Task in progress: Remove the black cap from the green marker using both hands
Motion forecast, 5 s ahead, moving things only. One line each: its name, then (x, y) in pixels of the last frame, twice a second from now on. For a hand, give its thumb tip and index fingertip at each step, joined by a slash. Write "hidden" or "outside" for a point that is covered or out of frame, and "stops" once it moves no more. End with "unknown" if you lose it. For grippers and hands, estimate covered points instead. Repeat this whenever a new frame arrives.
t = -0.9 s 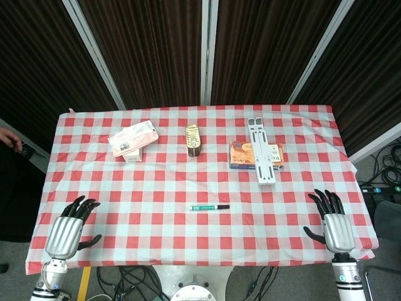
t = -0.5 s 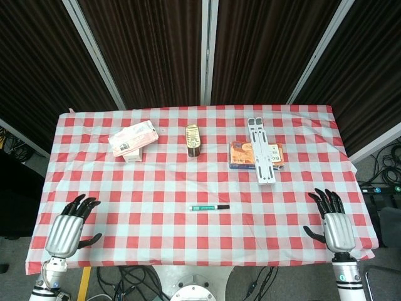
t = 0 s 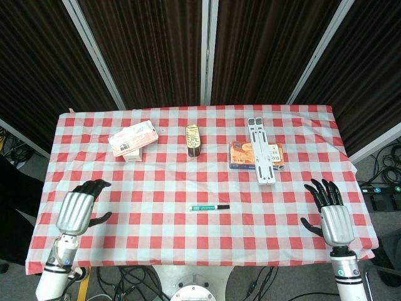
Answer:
green marker: (207, 208) (207, 208) (207, 208) (207, 208) (207, 208) (207, 207) (208, 206) (214, 201) (223, 194) stops
black marker cap: (224, 207) (224, 207) (224, 207) (224, 207) (224, 207) (224, 207) (224, 204) (231, 198) (242, 191) stops
left robot hand: (111, 213)/(111, 184) (150, 201)/(151, 182) (183, 209)/(185, 192) (198, 212)/(201, 200) (198, 210)/(201, 203) (198, 209)/(201, 204) (198, 209)/(202, 203) (205, 206)/(207, 199) (214, 200)/(215, 192) stops
right robot hand: (301, 218)/(305, 185) (298, 213)/(300, 180) (298, 209)/(300, 176) (299, 208)/(300, 175) (300, 208)/(301, 175) (299, 208)/(301, 175) (299, 209)/(300, 175) (289, 209)/(286, 183) (266, 201)/(261, 184) (249, 195)/(244, 182) (246, 194)/(242, 185)

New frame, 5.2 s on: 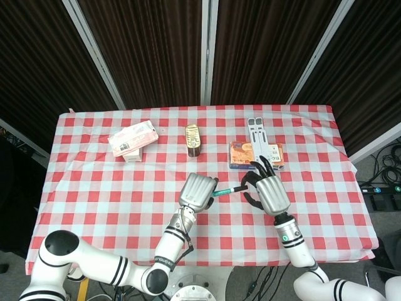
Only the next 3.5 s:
green marker: (222, 193) (221, 194) (221, 195) (214, 193) (197, 198) (189, 198) (188, 195) (187, 194)
black marker cap: (241, 188) (240, 190) (239, 191) (245, 189) (257, 193) (253, 200) (257, 198) (258, 198)
left robot hand: (213, 199)/(214, 191) (212, 200)/(213, 192) (212, 201)/(213, 193) (205, 199)/(206, 191) (189, 204)/(189, 196) (184, 207)/(187, 191) (170, 199)/(174, 175) (115, 216)/(112, 186)
right robot hand: (244, 193)/(242, 186) (241, 193)/(239, 187) (240, 194)/(240, 189) (247, 192)/(248, 186) (259, 196)/(261, 190) (255, 204)/(252, 193) (277, 207)/(275, 185) (303, 227)/(305, 194)

